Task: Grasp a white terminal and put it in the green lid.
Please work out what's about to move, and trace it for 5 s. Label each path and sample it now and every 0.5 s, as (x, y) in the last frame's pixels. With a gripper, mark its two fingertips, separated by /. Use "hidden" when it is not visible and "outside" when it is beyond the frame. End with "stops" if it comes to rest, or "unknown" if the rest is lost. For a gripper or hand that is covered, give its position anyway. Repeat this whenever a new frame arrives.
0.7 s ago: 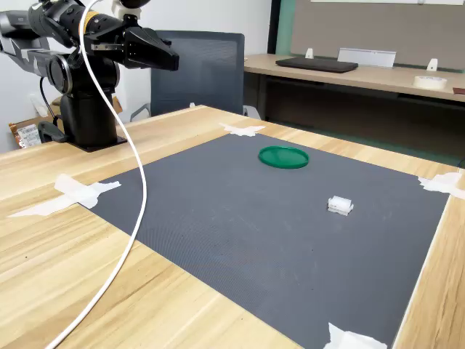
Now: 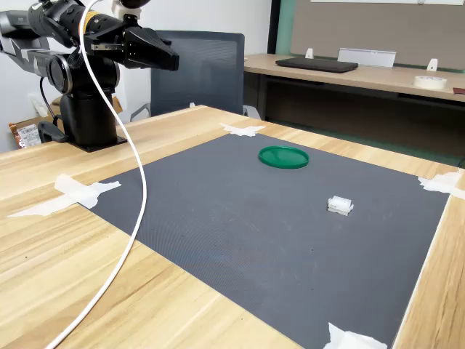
white terminal: (340, 205) (340, 205) (340, 205) (340, 205) (340, 205) (340, 205) (340, 205) (340, 205) (340, 205) (342, 179) (343, 153)
black gripper: (177, 63)/(179, 62) (184, 48)/(186, 47) (209, 38)/(211, 37) (256, 58)/(259, 56) (291, 106)/(291, 103) (313, 146)/(302, 133) (332, 173)/(313, 157) (341, 196)/(318, 179) (346, 219)/(322, 201) (349, 190)/(327, 176) (352, 162)/(332, 152)

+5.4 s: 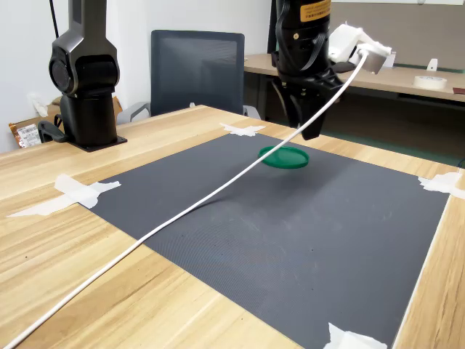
white terminal: (304, 129) (275, 129) (282, 122) (282, 142) (283, 153) stops
black gripper: (312, 137)/(297, 127) (281, 137)/(267, 129) (289, 127)/(271, 123) (290, 148)/(272, 143) (291, 153)/(272, 148) (317, 114)/(299, 112) (286, 60)/(273, 57) (228, 25)/(219, 24) (188, 50)/(185, 48) (185, 64)/(184, 60) (183, 78)/(182, 73)

